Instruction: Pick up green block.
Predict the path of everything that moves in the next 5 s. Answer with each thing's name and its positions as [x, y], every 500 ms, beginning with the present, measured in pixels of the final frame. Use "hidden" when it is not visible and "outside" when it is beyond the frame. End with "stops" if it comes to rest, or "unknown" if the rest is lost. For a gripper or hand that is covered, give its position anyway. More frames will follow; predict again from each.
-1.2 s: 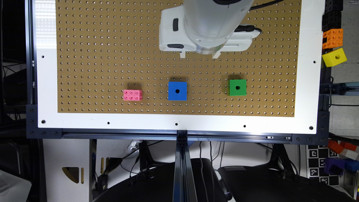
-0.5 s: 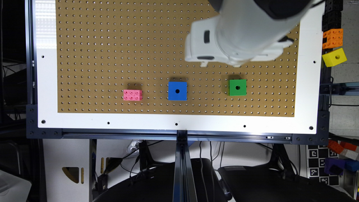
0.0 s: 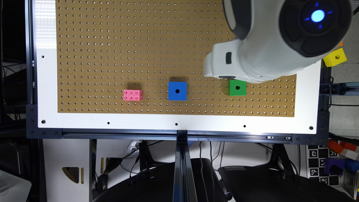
gripper: [236, 75] [240, 75] [245, 76] [248, 84] [243, 84] [239, 85] [237, 86] [240, 90] [239, 89] [242, 89] [247, 88]

